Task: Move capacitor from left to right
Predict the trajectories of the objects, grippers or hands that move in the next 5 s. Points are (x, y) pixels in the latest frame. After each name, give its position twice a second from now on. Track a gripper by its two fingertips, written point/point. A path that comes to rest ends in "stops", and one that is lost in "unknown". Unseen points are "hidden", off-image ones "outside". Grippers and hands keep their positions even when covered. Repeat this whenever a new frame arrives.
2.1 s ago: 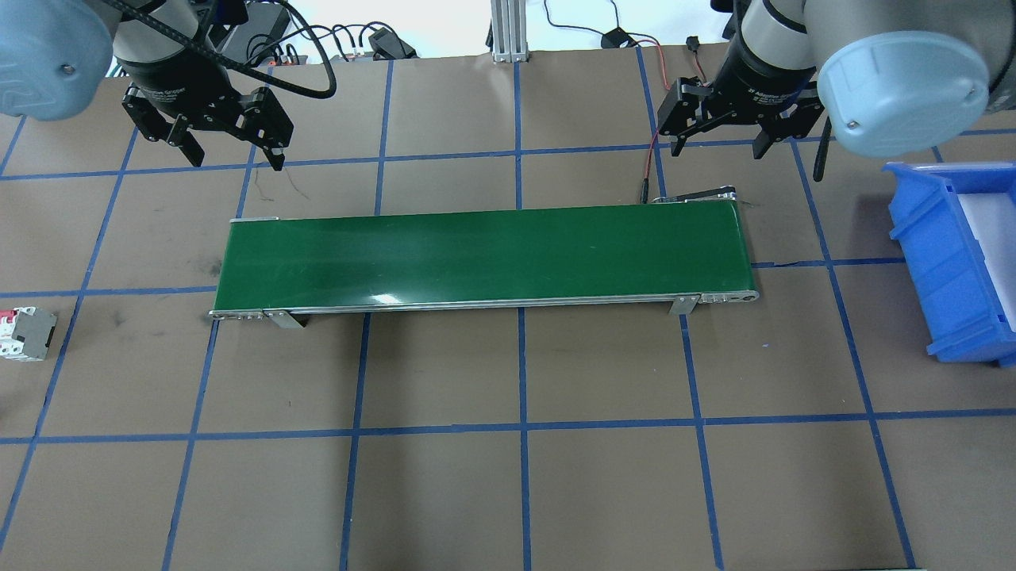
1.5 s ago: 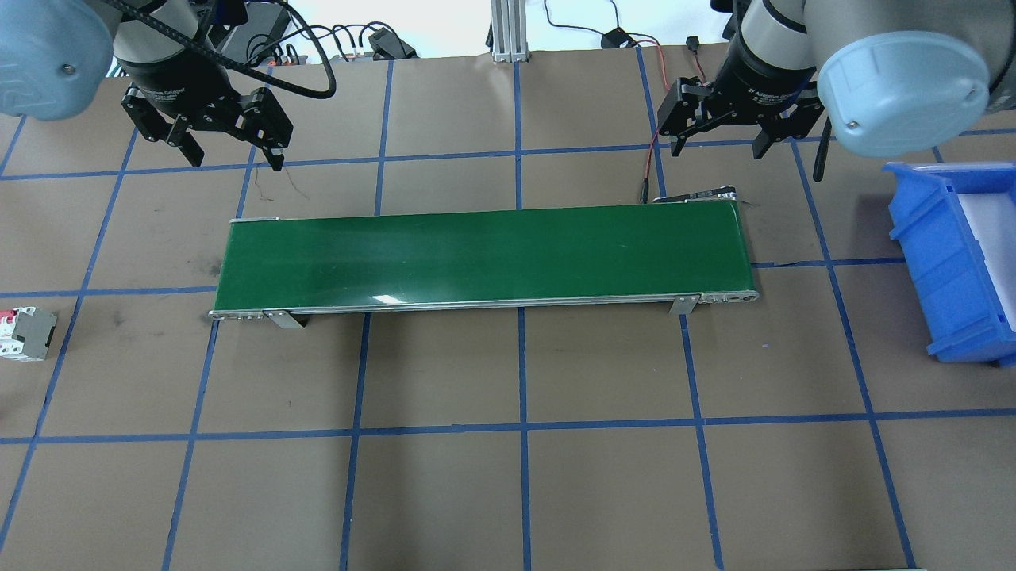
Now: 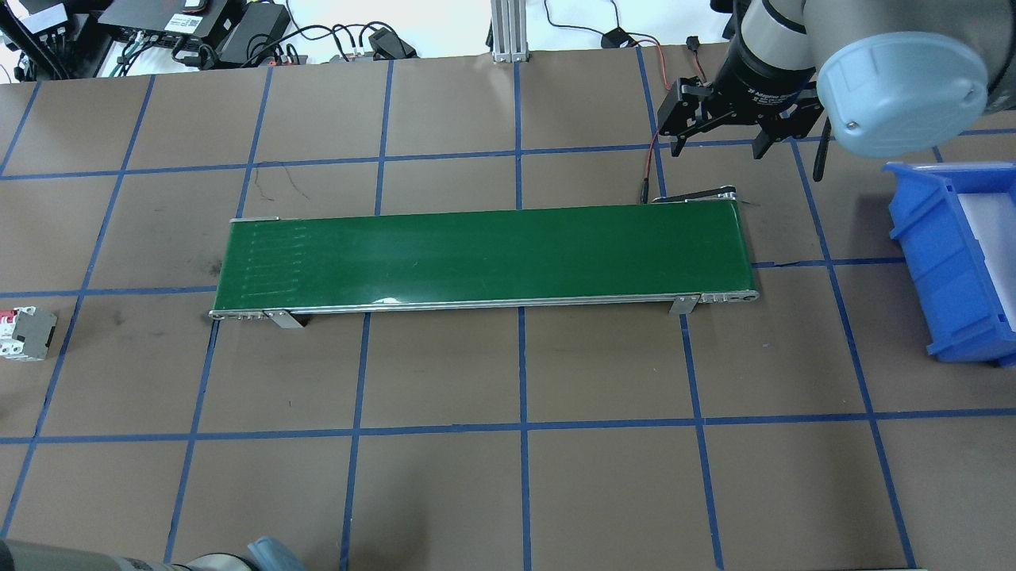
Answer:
robot's right gripper: (678, 149)/(754, 152) (679, 147)/(756, 150) (689, 140)/(767, 142) (692, 138)/(772, 139) (696, 130)/(779, 131) (700, 155)/(784, 156) (701, 164)/(785, 165) (701, 159)/(785, 159) (706, 158)/(791, 158) stops

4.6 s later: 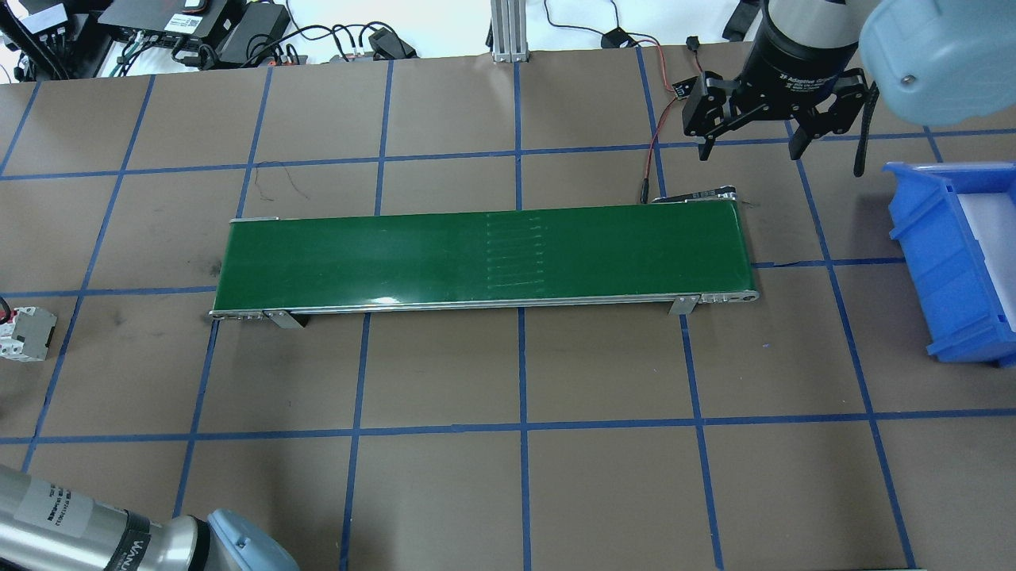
dark cylindrical capacitor: hidden hidden hidden hidden hidden hidden (109, 192) (212, 200) (241, 213) (257, 225) (267, 233)
robot's left gripper: outside outside outside outside outside outside/(8, 224) (107, 196)/(130, 193) (209, 207)/(230, 201) (243, 219)/(264, 213) (254, 234)/(275, 228) (267, 246)/(289, 241)

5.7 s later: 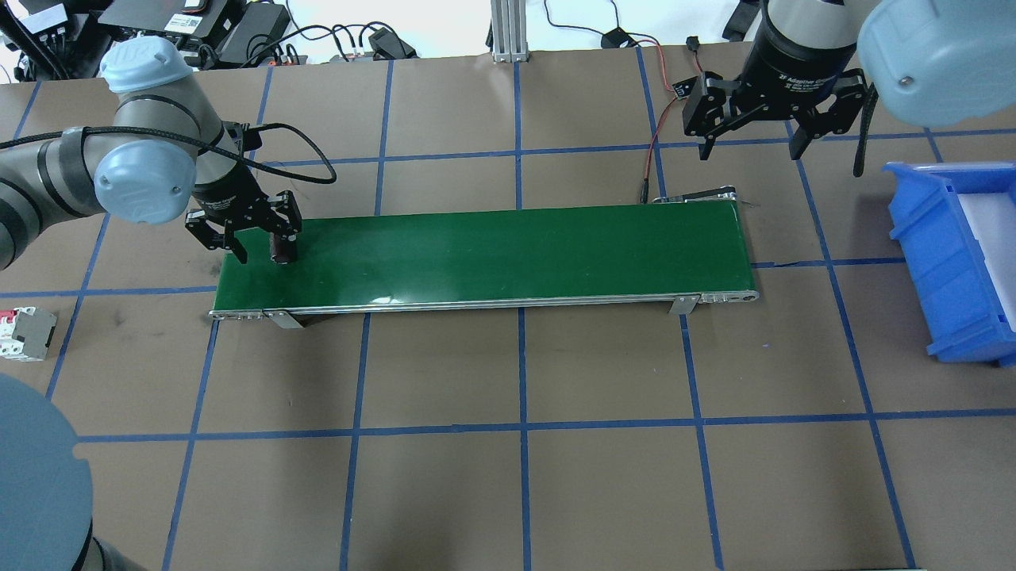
dark cylindrical capacitor: (281, 244) (306, 243) (331, 242) (356, 241) (384, 241) (409, 239) (435, 238) (460, 237) (486, 236) (513, 235) (538, 234)
robot's left gripper: (251, 261)/(289, 253) (204, 226)/(268, 214) (178, 200)/(246, 187) (117, 174)/(192, 158) (133, 160)/(210, 148) (173, 154)/(250, 149) (185, 161)/(264, 160) (209, 158)/(285, 147) (228, 141)/(300, 124) (247, 159)/(318, 142) (254, 168)/(325, 152)
robot's right gripper: (706, 153)/(790, 153) (706, 153)/(791, 153) (705, 151)/(789, 151) (699, 148)/(781, 147) (691, 146)/(767, 139) (682, 168)/(754, 158) (653, 187)/(718, 182) (648, 206)/(711, 203) (650, 214)/(710, 212) (649, 218)/(707, 216) (647, 221)/(705, 220)

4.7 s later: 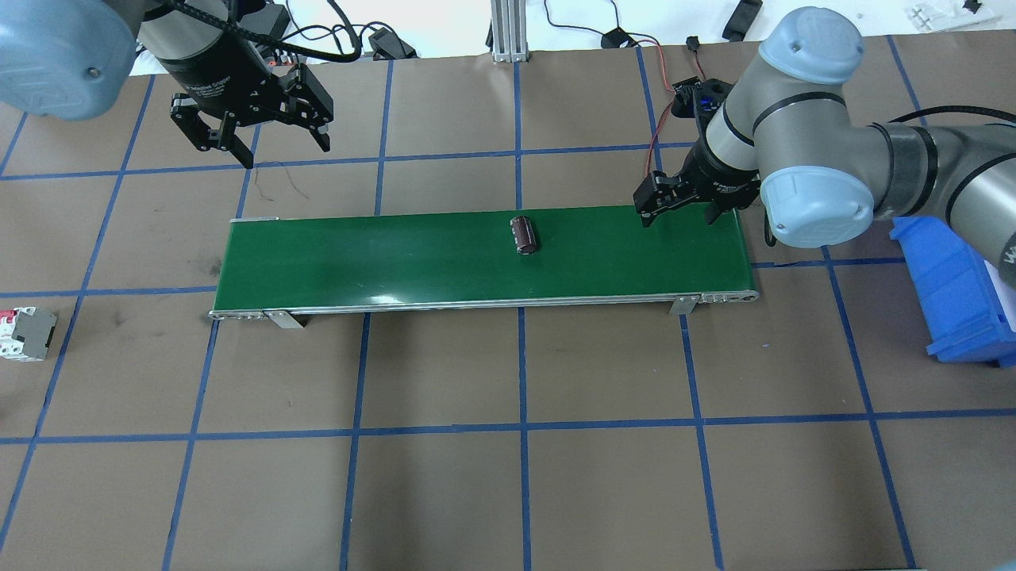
dark cylindrical capacitor: (524, 235) (548, 233) (574, 233) (599, 232) (626, 232) (653, 232) (666, 234) (719, 227) (808, 210) (891, 195) hidden
robot's right gripper: (648, 220)/(706, 218) (641, 218)/(698, 216) (630, 216)/(686, 216) (630, 219)/(685, 219) (630, 223)/(685, 223) (632, 224)/(683, 224) (650, 232)/(674, 232) (672, 223)/(693, 222) (763, 203)/(786, 203) (883, 193)/(908, 192) (1012, 212)/outside

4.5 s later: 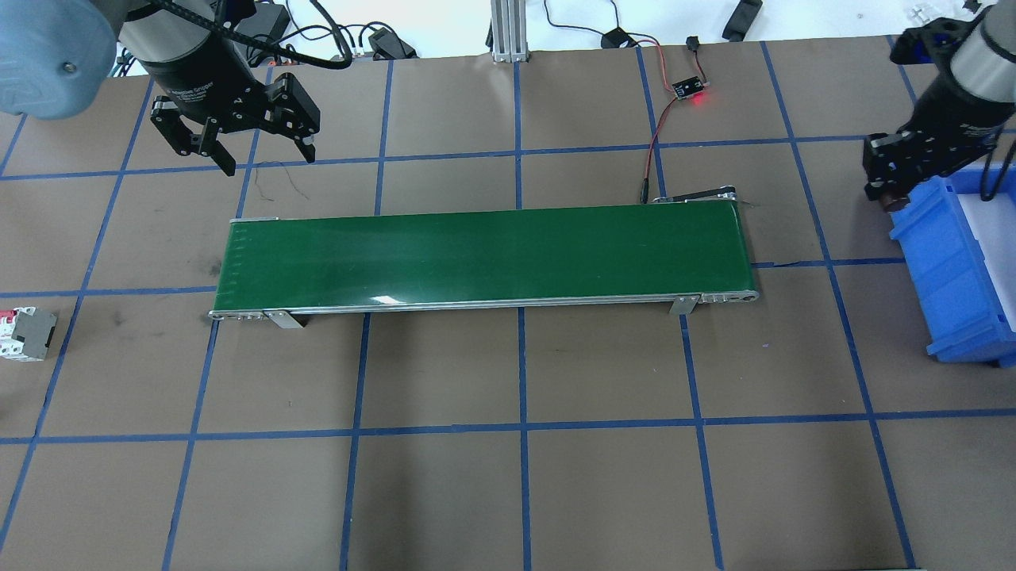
dark cylindrical capacitor: (891, 195) hidden hidden hidden hidden (995, 268) (983, 262) stops
robot's right gripper: (871, 194)/(895, 192) (1006, 209)/outside outside outside (1004, 267)/outside (990, 271)/(1013, 271) (969, 251)/(1006, 251) (995, 222)/outside outside (980, 155)/outside (844, 129)/(924, 128)

